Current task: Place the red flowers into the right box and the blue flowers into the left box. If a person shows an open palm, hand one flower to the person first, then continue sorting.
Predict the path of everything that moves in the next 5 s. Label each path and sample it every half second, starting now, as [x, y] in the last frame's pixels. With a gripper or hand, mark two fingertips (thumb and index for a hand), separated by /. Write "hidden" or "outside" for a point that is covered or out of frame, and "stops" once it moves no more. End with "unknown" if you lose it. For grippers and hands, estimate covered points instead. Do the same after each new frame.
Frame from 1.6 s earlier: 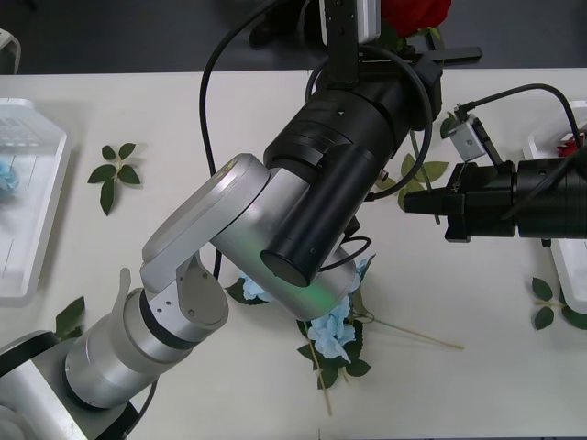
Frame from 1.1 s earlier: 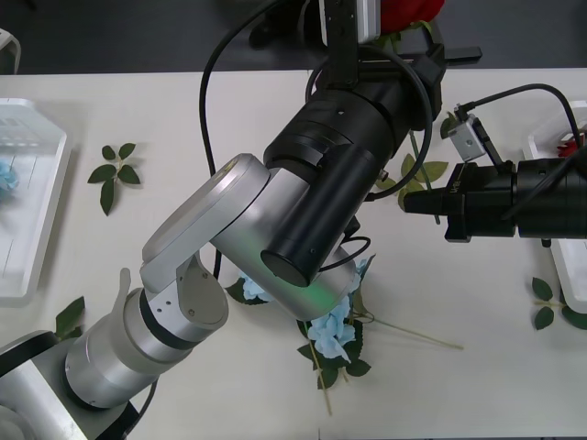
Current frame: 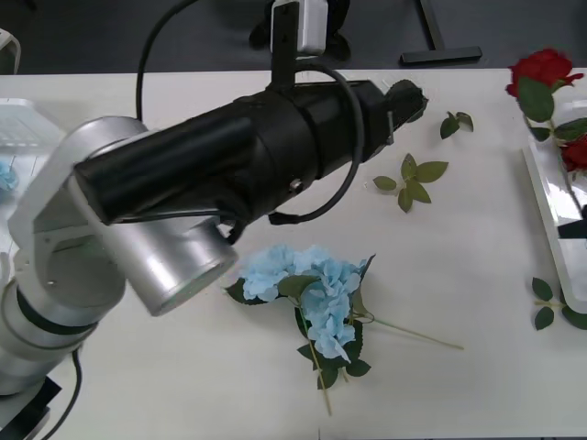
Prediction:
blue hydrangea: [288, 291] [288, 291] [288, 291] [288, 291] [288, 291] [289, 291] [291, 291] [289, 289] [274, 264] [203, 224] hidden
robot's left gripper: [410, 99]/[338, 98] [295, 278]/[241, 248] [268, 338]/[210, 328] [265, 337]/[210, 337] [291, 341]/[238, 340] [323, 325]/[272, 323] [329, 316]/[279, 312] [306, 313]/[299, 312] [291, 296]/[291, 296] [214, 256]/[214, 256] [21, 198]/[21, 198]
robot's right gripper: [568, 232]/[568, 232] outside outside outside outside [504, 248]/[509, 203] [472, 300]/[481, 255] [440, 336]/[458, 295] [405, 347]/[428, 309] [388, 342]/[413, 308] [384, 341]/[408, 307]

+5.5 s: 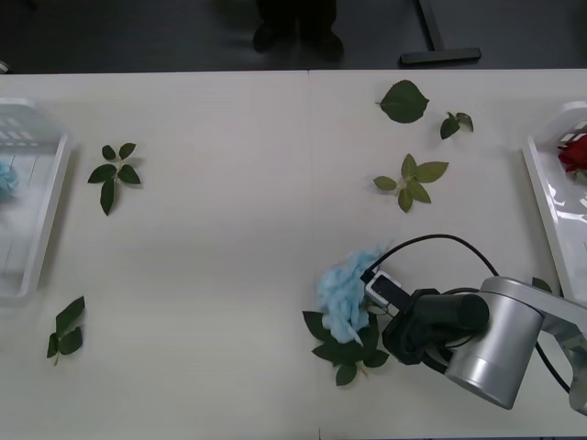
blue hydrangea: [355, 302] [357, 286] [379, 223] [360, 165] [300, 93] [250, 51] [225, 51] [222, 52] stops
robot's left gripper: outside outside outside outside [19, 182]/outside [107, 210]/[53, 196] [178, 219]/[130, 201] [269, 228]/[228, 211] [285, 199]/[244, 191] [276, 198]/[270, 196] [272, 196]/[271, 196]
robot's right gripper: [396, 324]/[397, 322] [390, 317]/[391, 317] [409, 251]/[410, 250] [385, 221]/[386, 220] [319, 141]/[319, 141] [261, 110]/[261, 110] [236, 118]/[236, 118] [234, 119]/[235, 119] stops

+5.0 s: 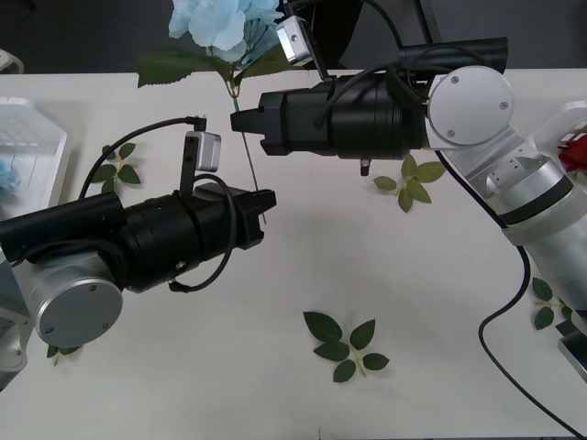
blue hydrangea: [218, 49] [115, 51] [36, 69] [2, 105] hidden [27, 171] [29, 176] stops
human hand: outside outside outside outside outside outside [245, 80]/[274, 107] [249, 143]/[283, 177] [246, 137]/[280, 171] [244, 132]/[278, 166] [242, 129]/[276, 162]
robot's left gripper: [272, 196]/[271, 196] [180, 183]/[179, 183] outside outside outside outside outside outside outside [73, 219]/[25, 197] [158, 268]/[121, 231]
robot's right gripper: [231, 119]/[233, 118] [214, 122]/[247, 115] [213, 123]/[247, 114] [242, 133]/[273, 120] [325, 163]/[342, 139] [407, 187]/[407, 143] [442, 175]/[440, 131] [445, 187]/[443, 143] stops

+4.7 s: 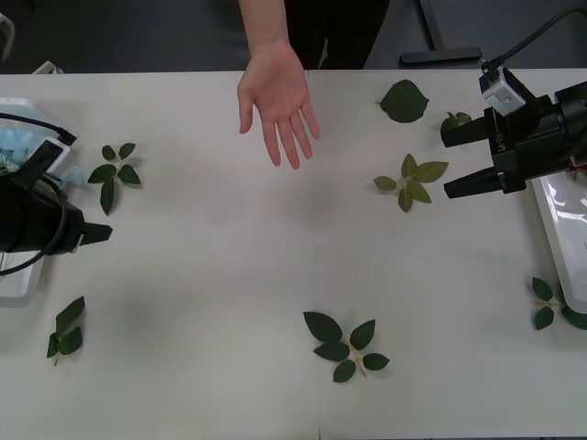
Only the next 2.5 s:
human hand: [243, 131]/[277, 164] [241, 128]/[275, 160] [236, 119]/[270, 148] [231, 98]/[264, 126] [242, 82]/[271, 103] [267, 62]/[283, 67]
robot's left gripper: [106, 231]/[63, 203] [179, 291]/[147, 246] [168, 305]/[151, 241] [143, 301]/[144, 239] [123, 295]/[129, 242] [136, 274]/[146, 224]

